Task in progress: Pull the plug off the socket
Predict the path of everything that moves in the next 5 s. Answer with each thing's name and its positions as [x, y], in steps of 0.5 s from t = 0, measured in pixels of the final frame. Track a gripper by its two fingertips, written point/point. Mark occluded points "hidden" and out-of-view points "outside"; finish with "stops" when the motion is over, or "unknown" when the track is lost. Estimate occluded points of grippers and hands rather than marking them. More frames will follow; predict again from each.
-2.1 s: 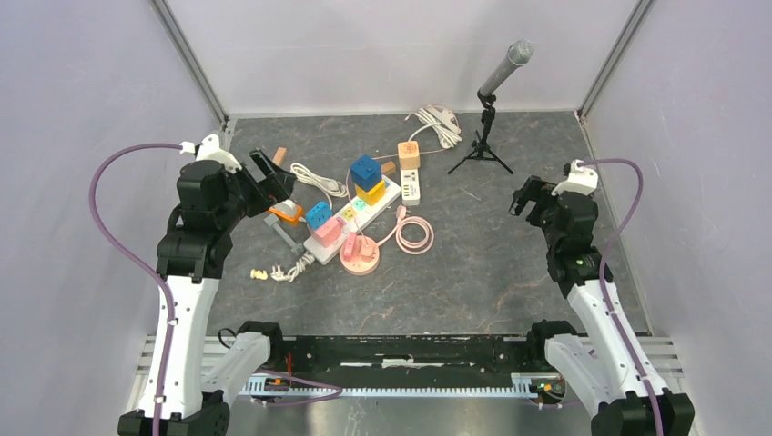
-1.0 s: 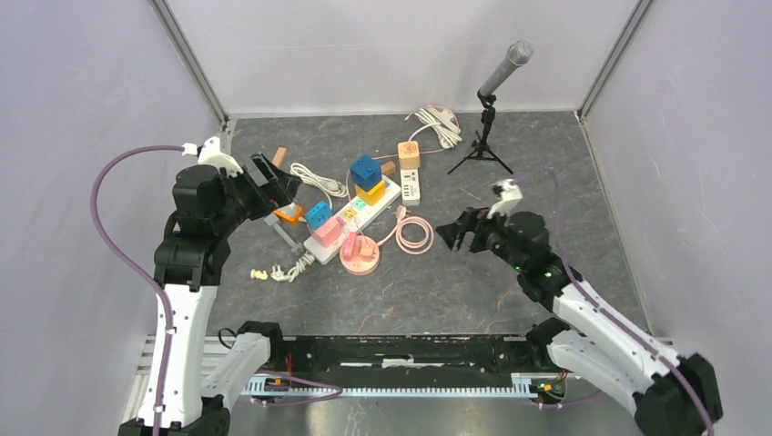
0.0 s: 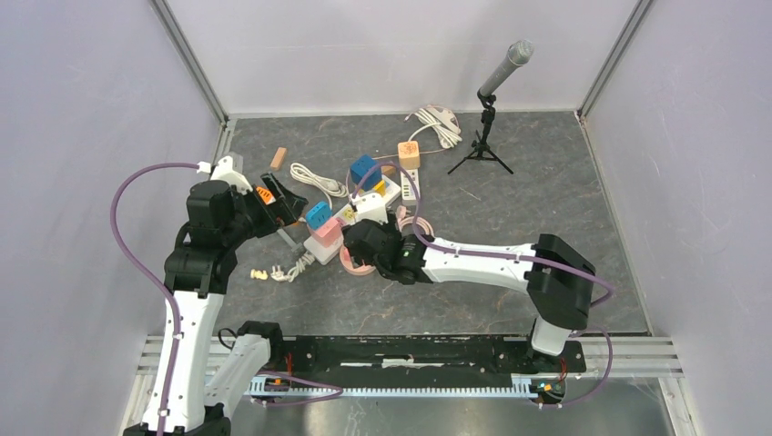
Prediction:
round pink socket: [359, 255] [359, 255] [380, 259] [392, 260] [394, 261] [394, 261] stops
pink plug adapter: hidden hidden [369, 253] [383, 254] [386, 254] [386, 254] [387, 253] stops
robot's left gripper: [275, 212]/[305, 200] [291, 212]/[318, 201] [307, 228]/[332, 217] [342, 240]/[363, 229] [361, 260]/[377, 254] [371, 265]/[380, 262] [376, 261]/[379, 261] stops
robot's right gripper: [357, 247]/[383, 237] [362, 249]/[378, 242] [385, 255]/[399, 248] [393, 249]/[408, 240] [395, 247]/[403, 242] [394, 247]/[402, 243] [395, 246]/[403, 242] [396, 246]/[404, 242] [398, 245]/[406, 241] [399, 250]/[417, 241] [405, 255]/[413, 251]

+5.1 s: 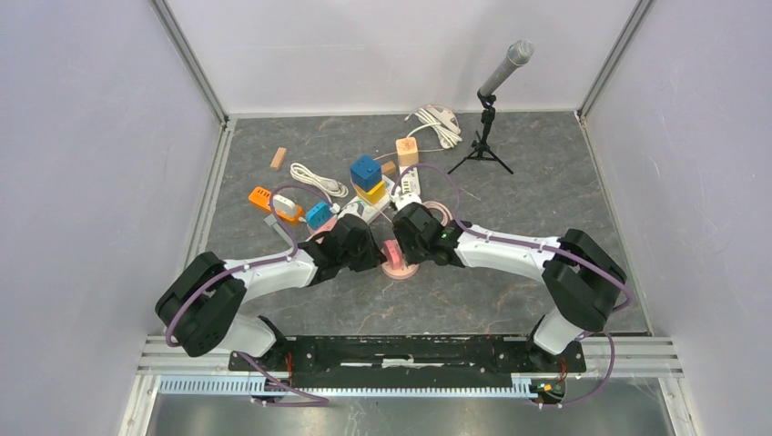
robot's right gripper: [404, 255]/[412, 251] [405, 255]/[413, 250] [410, 254]/[418, 250] [405, 257]/[413, 253] [403, 256]/[411, 252] [402, 257]/[410, 253] [406, 256]/[414, 252] [407, 255]/[414, 250] [407, 255]/[415, 252] [407, 254]/[414, 248] [401, 234]/[409, 230]

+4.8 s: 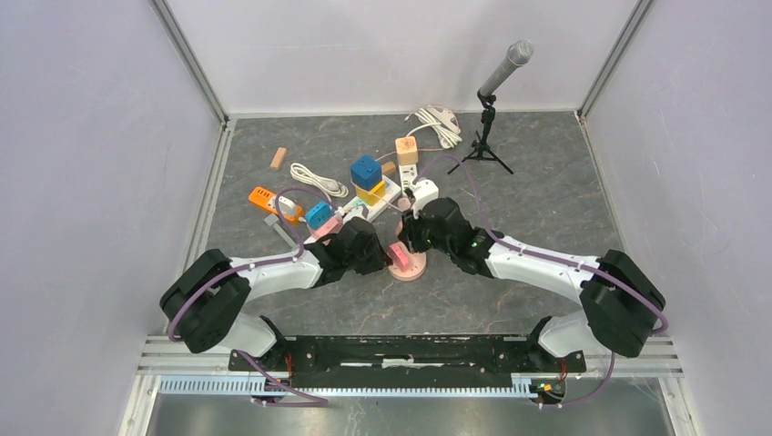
peach charger plug: [405, 232] [405, 216] [386, 175] [364, 147] hidden hidden [502, 226] stops
robot's left gripper: [383, 265]/[388, 263] [355, 270]/[373, 266] [322, 254]/[355, 245] [303, 240]/[337, 228] [310, 238]/[345, 228] [314, 237]/[348, 227] [314, 236]/[349, 227] [315, 230]/[350, 221] stops
robot's right gripper: [400, 236]/[407, 232] [406, 221]/[415, 217] [374, 180]/[382, 175] [397, 136]/[407, 134] [480, 181]/[490, 182] [503, 235]/[513, 235] [497, 232]/[530, 230] [454, 209]/[481, 201] [396, 245]/[416, 229] [383, 257]/[392, 252] [380, 264]/[394, 255]

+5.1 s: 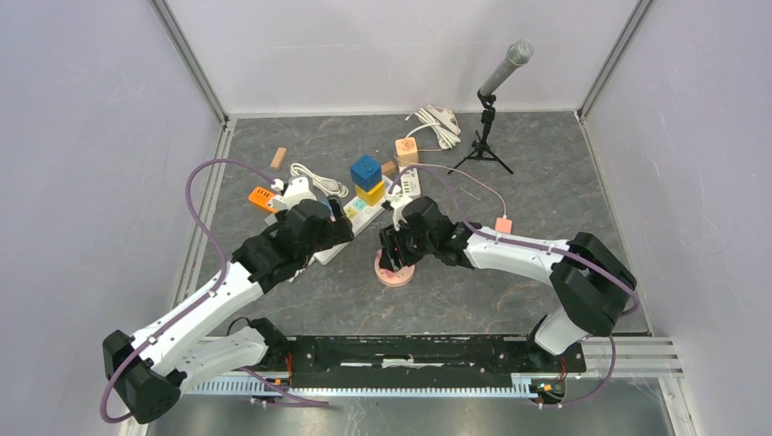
round pink socket: [394, 266] [403, 264] [412, 259] [413, 258] stops
pink plug adapter: [387, 261] [397, 257] [407, 253] [408, 252] stops
robot's left gripper: [315, 231]/[349, 222] [334, 253]/[366, 251] [362, 263]/[386, 263] [375, 268]/[392, 269] [386, 261]/[398, 260] [392, 261]/[399, 260] stops
robot's right gripper: [380, 265]/[394, 257] [397, 259]/[400, 258] [404, 253]/[413, 250] stops

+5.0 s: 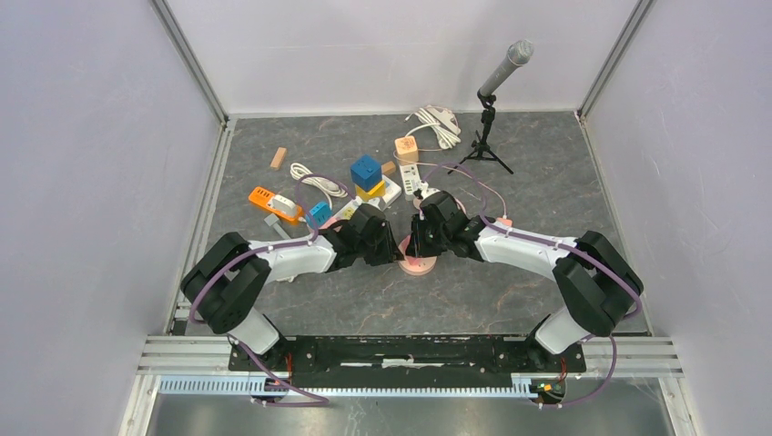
pink plug adapter: [413, 249] hidden hidden hidden hidden [542, 254] hidden hidden hidden hidden hidden
light blue plug adapter: [318, 216] hidden hidden hidden hidden [318, 216] [318, 216] [321, 215] [330, 213] [337, 215] [343, 218]
robot's left gripper: [395, 258]/[400, 257] [395, 257]/[400, 256] [388, 256]/[398, 254] [364, 209]/[398, 209] [328, 190]/[365, 189] [309, 194]/[347, 191] [295, 194]/[331, 186] [303, 218]/[333, 213] [321, 221]/[327, 221] [336, 228]/[348, 226] [305, 213]/[335, 202]
robot's right gripper: [408, 252]/[411, 251] [405, 244]/[409, 243] [423, 226]/[426, 225] [505, 210]/[509, 210] [549, 239]/[553, 240] [530, 243]/[557, 243] [491, 216]/[518, 218] [429, 225]/[450, 220] [425, 224]/[446, 219] [424, 230]/[445, 225] [373, 215]/[397, 211]

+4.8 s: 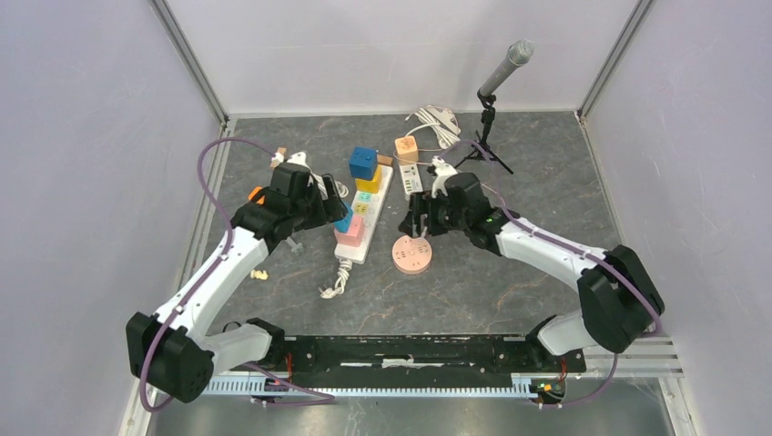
light blue plug adapter: [343, 218] [343, 218] [345, 220] [351, 220] [356, 222] [360, 226] [361, 226] [361, 226] [361, 226] [361, 226] [356, 219]
robot's left gripper: [316, 217]/[345, 209] [282, 219]/[312, 205] [276, 222]/[307, 208] [283, 222]/[314, 209] [301, 226]/[330, 216] [321, 237]/[344, 229] [331, 239]/[347, 232] [338, 240]/[350, 235] stops
robot's right gripper: [399, 228]/[421, 223] [333, 214]/[360, 208] [332, 216]/[356, 211] [353, 222]/[365, 220] [356, 221]/[359, 221] [360, 230]/[366, 230] [353, 234]/[366, 231] [357, 231]/[361, 230] stops

